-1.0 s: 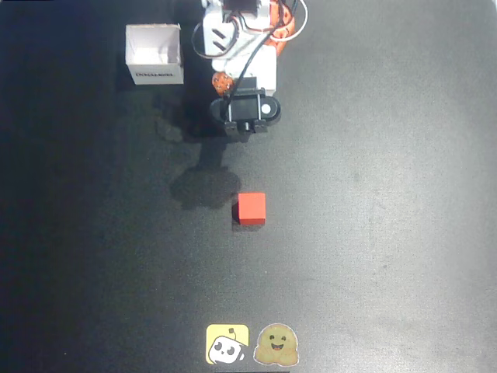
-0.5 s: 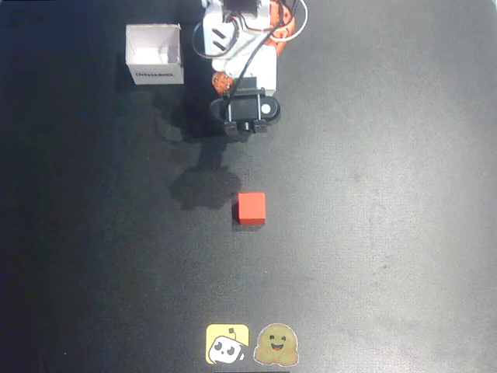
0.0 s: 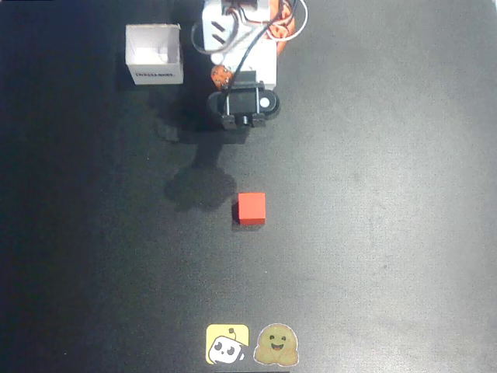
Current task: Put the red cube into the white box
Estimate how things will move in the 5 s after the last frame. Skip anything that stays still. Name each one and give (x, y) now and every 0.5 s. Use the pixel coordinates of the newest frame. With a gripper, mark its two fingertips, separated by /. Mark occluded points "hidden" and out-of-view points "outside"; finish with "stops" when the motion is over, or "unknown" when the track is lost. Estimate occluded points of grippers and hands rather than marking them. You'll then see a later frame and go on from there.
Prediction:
red cube: (252, 208) (252, 208) (252, 208) (252, 208) (252, 208) (253, 208) (236, 183) (208, 143) (180, 103) (146, 54) (146, 35)
gripper: (252, 116)/(251, 116) (254, 129)/(254, 129) (264, 177)/(249, 179) (269, 205)/(233, 209) (282, 209)/(246, 214) (280, 204)/(248, 208) (280, 204)/(264, 206) (261, 182)/(245, 182) (205, 112)/(192, 103) (163, 67)/(156, 54) (170, 49)/(164, 36)

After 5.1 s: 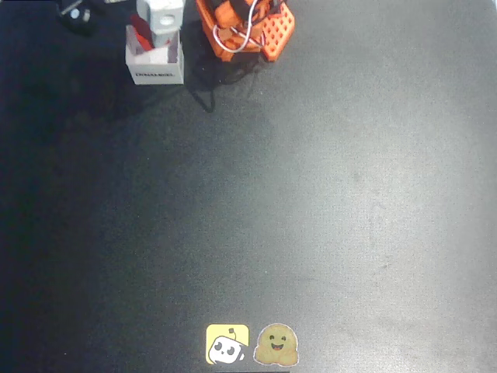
red cube: (148, 33) (152, 40) (156, 48) (159, 54) stops
gripper: (172, 48)/(165, 35) (165, 53)/(158, 40) (163, 55)/(154, 41) (162, 54)/(150, 37) (161, 86)/(161, 86) (239, 155)/(239, 155) (270, 143)/(270, 143) (260, 137)/(259, 137) (257, 132)/(256, 132) (254, 120)/(253, 120) (254, 120)/(253, 120)

